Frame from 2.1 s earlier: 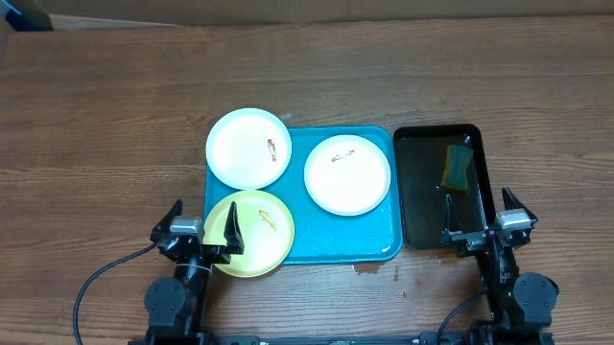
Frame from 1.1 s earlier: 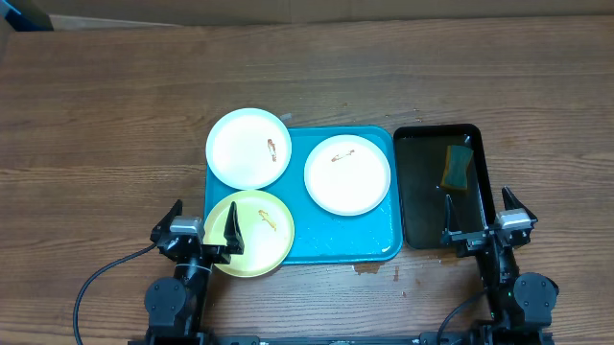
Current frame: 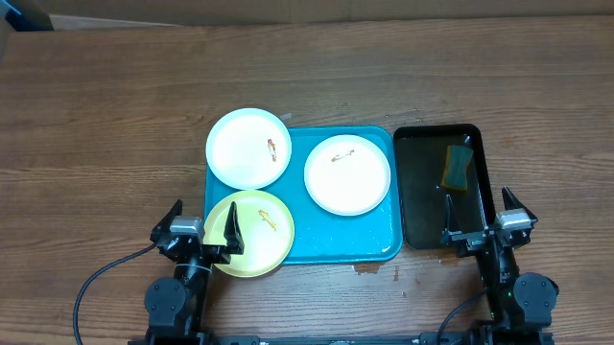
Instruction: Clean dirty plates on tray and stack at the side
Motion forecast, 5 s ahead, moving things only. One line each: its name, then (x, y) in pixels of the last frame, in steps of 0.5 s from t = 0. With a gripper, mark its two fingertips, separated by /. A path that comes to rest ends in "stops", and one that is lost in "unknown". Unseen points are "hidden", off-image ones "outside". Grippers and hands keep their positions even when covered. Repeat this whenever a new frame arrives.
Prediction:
robot's left gripper: (182, 201)/(231, 203) (182, 201)/(231, 203) (181, 202)/(231, 203) (171, 207)/(224, 206) (209, 165)/(256, 158) (287, 185)/(292, 183) (339, 194)/(352, 188) (358, 194)/(358, 194) (345, 210)/(370, 192) (341, 211)/(356, 198) (336, 223)/(351, 210)

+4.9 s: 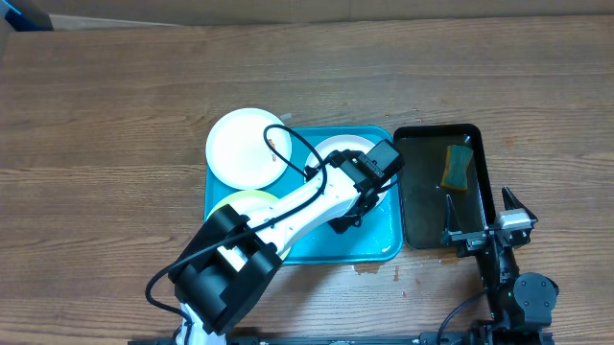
pinkish-white plate: (347, 175) (347, 178) (355, 179) (353, 188) (351, 188) (352, 188) (348, 188) (340, 189) stops
green and yellow sponge: (457, 168) (457, 168) (457, 168) (457, 168) (457, 168) (457, 168) (457, 168) (456, 168) (455, 169) (454, 172) (444, 178)
robot's left gripper: (337, 220)/(352, 207) (339, 223)/(347, 216) (322, 206)/(323, 205) (304, 195)/(314, 195) (298, 187)/(308, 187) (308, 189)/(313, 189) (304, 186)/(304, 186) (289, 182)/(297, 182) (295, 186)/(316, 186) stops
robot's right gripper: (448, 197)/(501, 189) (447, 198)/(501, 189) (448, 198)/(501, 189) (448, 198)/(501, 189) (447, 198)/(501, 189) (444, 199)/(497, 190) (458, 169)/(513, 165) (434, 163)/(478, 170) (441, 170)/(474, 180) (444, 179)/(465, 185) (431, 191)/(450, 195)

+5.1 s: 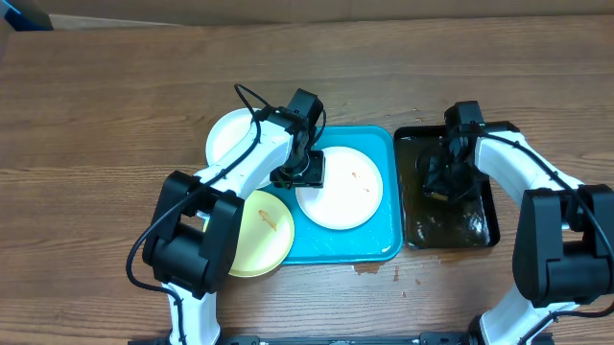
robot's right gripper: (429, 191)/(452, 195) (436, 176)/(446, 178) (429, 156)/(459, 162) (444, 155)/(445, 155) (432, 170)/(457, 175) (434, 167)/(452, 170) (433, 174)/(451, 178) (427, 188)/(455, 194) (427, 189)/(453, 194) (431, 175)/(454, 180) (441, 180)/(441, 180)

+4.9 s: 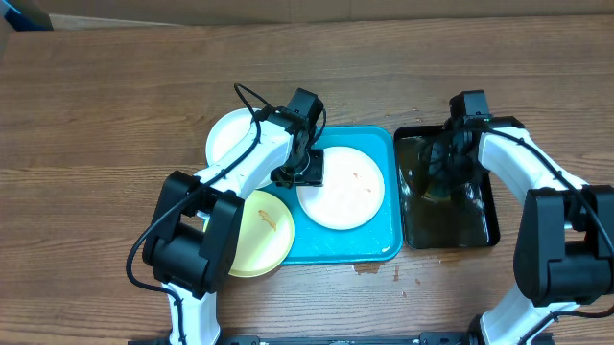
green and yellow sponge: (438, 179) (444, 174) (446, 176) (444, 177) (430, 166) (404, 167) (376, 177) (371, 181) (381, 178) (404, 169) (427, 161)
robot's left gripper: (298, 183)/(317, 182) (302, 182)/(309, 182) (305, 187)/(305, 187) (300, 185)/(301, 185) (298, 185)/(299, 185) (298, 185)/(299, 185) (299, 185)/(299, 185) (299, 184)/(299, 184) (299, 184)/(299, 184) (300, 183)/(300, 183) (295, 183)/(306, 183)
robot's right gripper: (440, 178)/(441, 178) (447, 170)/(447, 170) (449, 170)/(449, 170) (448, 173)/(448, 173) (436, 167)/(436, 167) (382, 159)/(382, 159) (374, 167)/(374, 167) (371, 176)/(371, 176) (358, 185)/(358, 185) (344, 168)/(344, 168) (425, 158)/(425, 158)

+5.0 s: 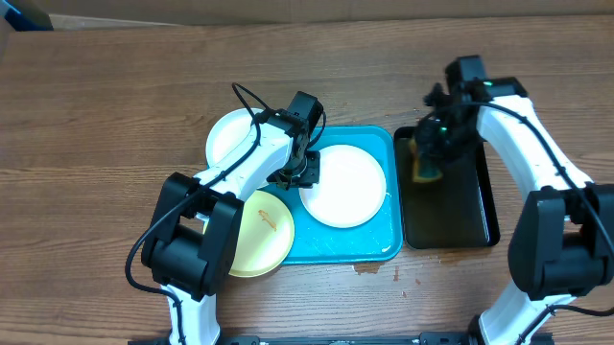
pinkish-white plate: (342, 186) (342, 186) (342, 186) (343, 185) (347, 179) (370, 155) (402, 134) (442, 146) (431, 156) (322, 144) (214, 133)
green and yellow sponge: (426, 160) (436, 178) (436, 181) (436, 181) (436, 181) (436, 181) (436, 181) hidden hidden hidden hidden
robot's left gripper: (295, 183)/(306, 183) (293, 183)/(309, 183) (292, 183)/(310, 183) (296, 184)/(307, 183) (305, 180)/(305, 180) (313, 120)/(313, 120) (363, 125)/(363, 125) (404, 140)/(404, 141) (423, 149)/(423, 149) (374, 119)/(374, 119) (196, 106)/(196, 106)
robot's right gripper: (421, 157)/(421, 157) (424, 178)/(447, 179) (448, 121)/(492, 133) (476, 123)/(521, 141) stops

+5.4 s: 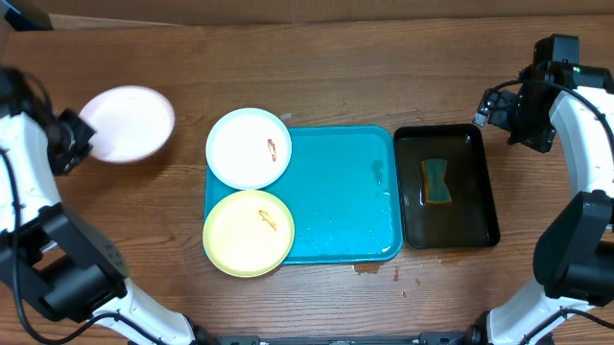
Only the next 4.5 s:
pinkish-white plate: (127, 124) (135, 148) (136, 153) stops
white plate with sauce smear: (248, 149) (248, 149) (248, 149) (248, 149) (248, 149) (248, 149) (248, 149) (252, 149) (272, 149) (313, 159)
robot's left gripper: (91, 149)/(92, 148) (113, 180)/(129, 157) (194, 171)/(208, 159) (196, 158)/(218, 150) (198, 151)/(210, 146) (214, 148)/(228, 144) (207, 153)/(220, 150) (202, 155)/(213, 152) (233, 154)/(241, 152) (267, 160)/(278, 159)

